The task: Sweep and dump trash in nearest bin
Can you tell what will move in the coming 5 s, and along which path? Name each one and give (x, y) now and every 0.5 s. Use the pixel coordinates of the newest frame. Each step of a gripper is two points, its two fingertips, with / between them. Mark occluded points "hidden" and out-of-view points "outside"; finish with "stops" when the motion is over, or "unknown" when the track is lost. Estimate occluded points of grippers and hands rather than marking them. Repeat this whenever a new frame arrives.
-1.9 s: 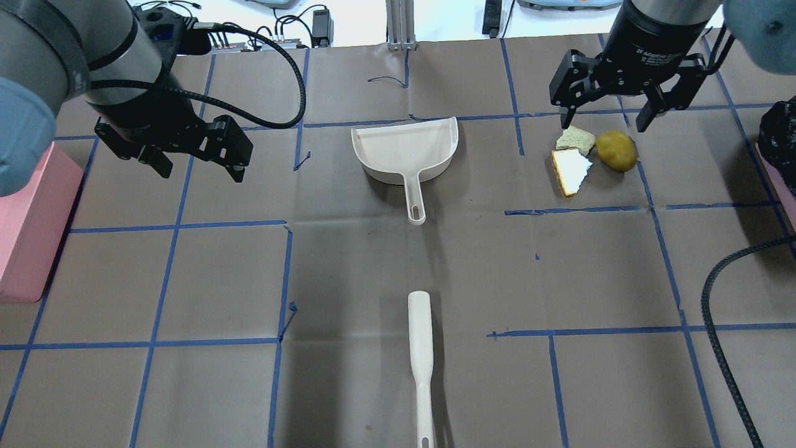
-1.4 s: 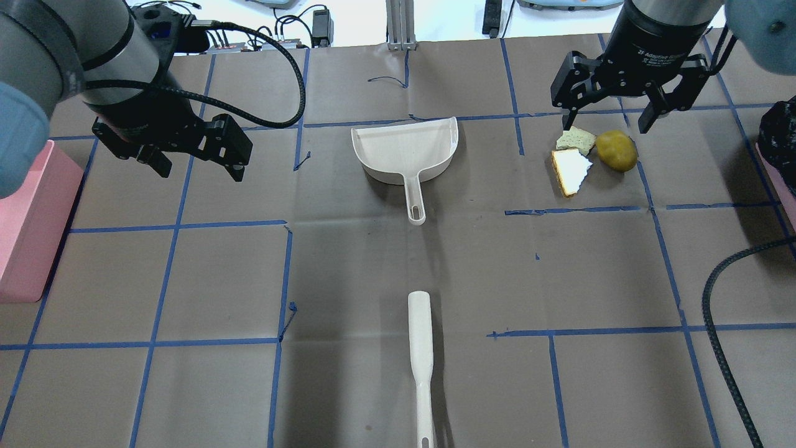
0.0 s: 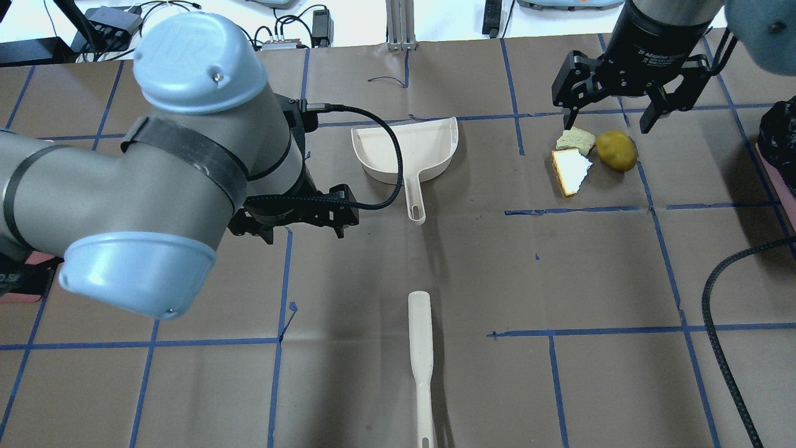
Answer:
robot's left gripper: (273, 237)/(337, 232) (312, 270)/(373, 264) (358, 316)/(419, 314) (371, 344)/(430, 342) (393, 371)/(449, 370) (386, 386)/(440, 380) (393, 402)/(448, 395) (392, 408)/(445, 402) (399, 417)/(449, 413) (417, 423)/(449, 422) (427, 422)/(443, 422)

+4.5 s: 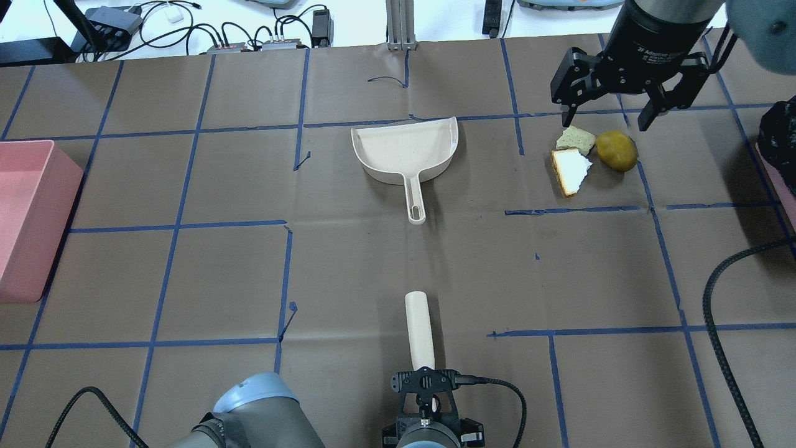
white hand brush: (424, 367) (432, 365) (434, 350) (418, 310) (377, 253) (319, 184) (266, 143) (247, 141) (236, 141) stops
robot's left gripper: (417, 423)/(449, 422) (427, 422)/(443, 422) (426, 412)/(442, 412) (409, 368)/(426, 368) (374, 300)/(392, 298) (314, 232)/(332, 230) (243, 184)/(263, 181) (208, 178)/(228, 176) (210, 183)/(229, 183) stops
robot's right gripper: (567, 122)/(637, 126) (567, 123)/(637, 127) (567, 123)/(637, 127) (567, 122)/(637, 126) (567, 122)/(637, 126) (567, 122)/(637, 126) (564, 109)/(634, 113) (522, 86)/(585, 89) (436, 105)/(489, 106) (402, 139)/(452, 137) (392, 167)/(441, 163)

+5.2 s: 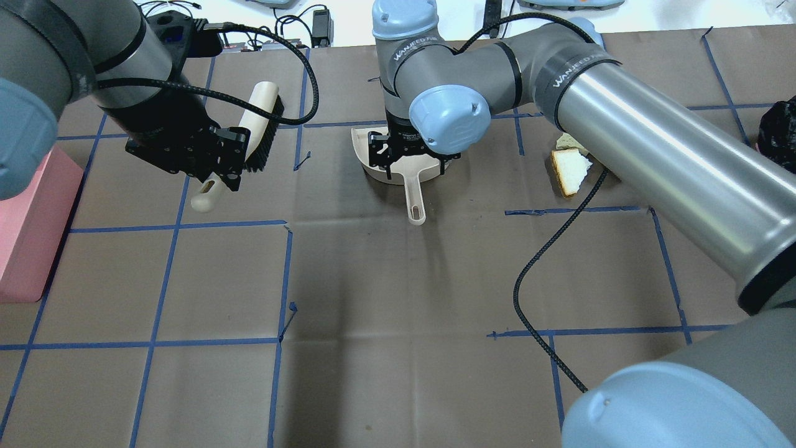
white hand brush: (241, 142) (244, 142) (244, 142) (244, 142) (244, 142) (244, 142) (245, 142) (256, 144) (267, 148) (274, 150) (293, 158)
white dustpan: (405, 156) (405, 156) (405, 156) (405, 156) (405, 156) (406, 155) (412, 153) (421, 128) (460, 99) (516, 91) (601, 89)
robot's left gripper: (215, 184)/(235, 184) (218, 184)/(237, 185) (219, 185)/(238, 185) (219, 185)/(238, 185) (219, 185)/(239, 185) (220, 185)/(239, 185) (221, 184)/(240, 185) (231, 186)/(250, 187) (239, 190)/(259, 191) (251, 192)/(269, 193) (268, 201)/(286, 202)
robot's right gripper: (393, 176)/(441, 172) (396, 186)/(441, 184) (395, 195)/(440, 192) (393, 192)/(437, 189) (396, 192)/(434, 189) (400, 193)/(433, 191) (411, 190)/(426, 189) (417, 162)/(434, 161) (466, 132)/(484, 132) (564, 117)/(584, 115) (665, 120)/(685, 114)

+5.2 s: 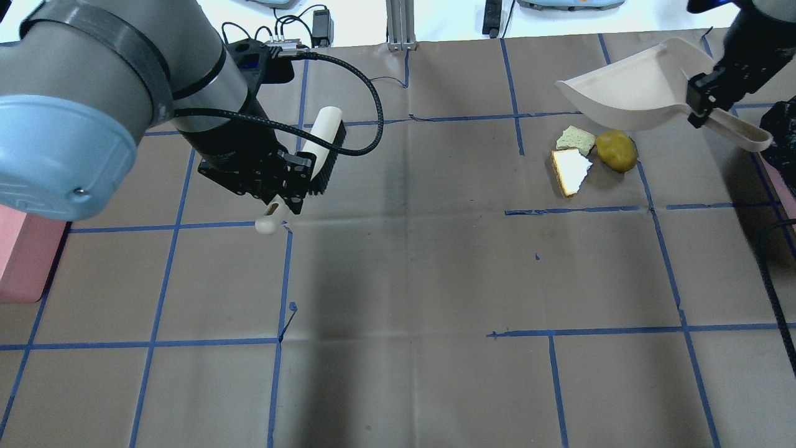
white hand brush: (306, 164) (383, 155) (463, 119) (505, 112) (529, 118) hidden hidden hidden (585, 168) (601, 170) (633, 174)
white dustpan: (647, 91) (713, 103) (741, 116) (738, 133) (726, 146) (715, 147) (705, 148) (695, 150) (686, 154) stops
robot's left gripper: (282, 208)/(301, 209) (363, 196)/(380, 199) (447, 153)/(463, 156) (488, 138)/(504, 140) (514, 147)/(529, 148) (518, 163)/(533, 166) (527, 182)/(540, 185) (534, 199)/(547, 201) (544, 206)/(558, 207) (568, 209)/(581, 210) (602, 213)/(616, 213)
robot's right gripper: (707, 124)/(725, 116) outside outside outside outside (794, 141)/(789, 127) (779, 138)/(775, 123) (758, 138)/(753, 124) (754, 140)/(749, 126) stops

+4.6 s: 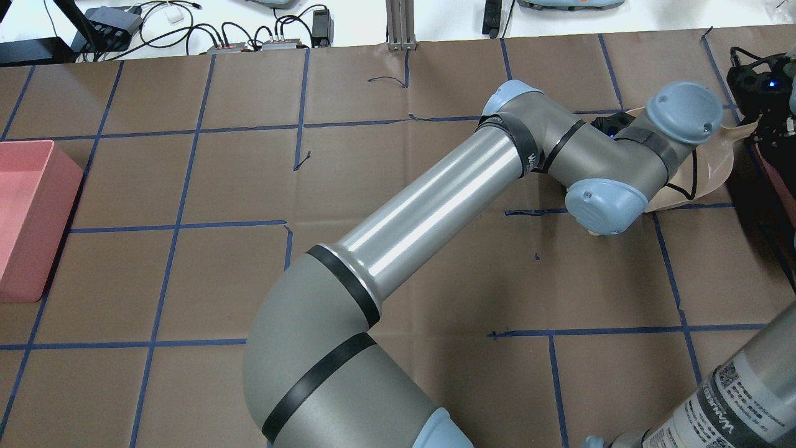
white hand brush: (609, 171) (642, 175) (674, 182) (701, 186) (707, 182) (684, 174) (637, 172) (604, 174) (601, 182) (629, 184) (665, 184)
white dustpan: (682, 156) (682, 155) (682, 155) (682, 154) (681, 153) (676, 153) (673, 152) (666, 152) stops
robot's left gripper: (576, 211)/(590, 211) (611, 214)/(626, 213) (663, 221)/(679, 219) (715, 234)/(732, 228) (718, 222)/(735, 216) (688, 219)/(705, 214) (628, 212)/(643, 209) (608, 210)/(622, 207) (605, 221)/(619, 219) (635, 228)/(650, 224) (687, 230)/(703, 225)
robot's right gripper: (753, 140)/(747, 127) (753, 140)/(747, 127) (752, 139)/(747, 126) (753, 139)/(747, 125) (749, 137)/(743, 124) (746, 137)/(740, 123) (743, 137)/(738, 124) (737, 138)/(732, 124) stops

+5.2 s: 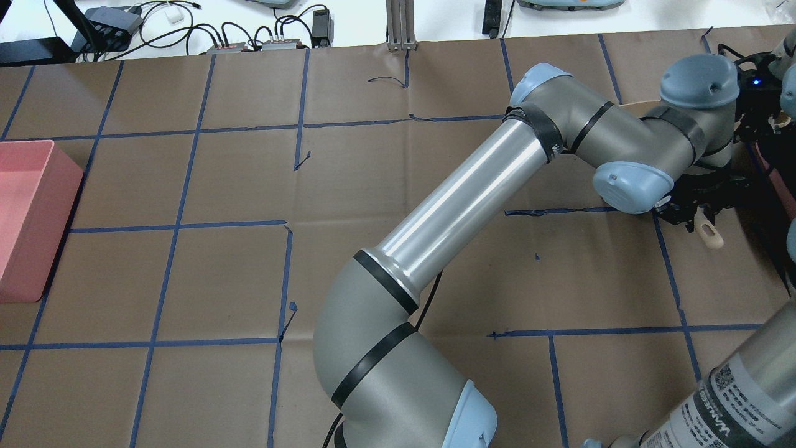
white hand brush: (678, 184) (628, 172) (580, 139) (546, 104) (491, 165) (456, 242) (439, 311) (426, 353) (416, 363) (410, 369) (408, 371)
white dustpan: (664, 152) (662, 152) (658, 148) (655, 142) (645, 126) (652, 112) (669, 102) (702, 105) (754, 123) (786, 118) (794, 106)
white bread slice: hidden hidden (658, 165) (656, 162) (646, 148) (652, 137) (669, 129) (705, 134) (766, 156) hidden hidden
pale green sponge piece: hidden hidden (636, 146) (635, 143) (626, 128) (631, 115) (645, 106) (682, 108) (746, 125) hidden hidden
yellow potato: hidden hidden (654, 121) (653, 118) (646, 103) (653, 89) (670, 77) (705, 78) (762, 94) hidden hidden
robot's left gripper: (686, 227)/(703, 222) (637, 215)/(652, 212) (592, 184)/(607, 181) (541, 144)/(558, 141) (486, 200)/(505, 199) (445, 294)/(463, 292) (420, 365)/(436, 364) (417, 412)/(434, 413) (411, 423)/(427, 423) (404, 429)/(421, 428) (403, 430)/(420, 429)
robot's right gripper: (734, 140)/(729, 126) (733, 140)/(728, 127) (728, 137)/(724, 124) (723, 134)/(719, 120) (712, 126)/(709, 112) (718, 112)/(715, 98) (736, 104)/(733, 89) (790, 97)/(784, 81) outside outside outside

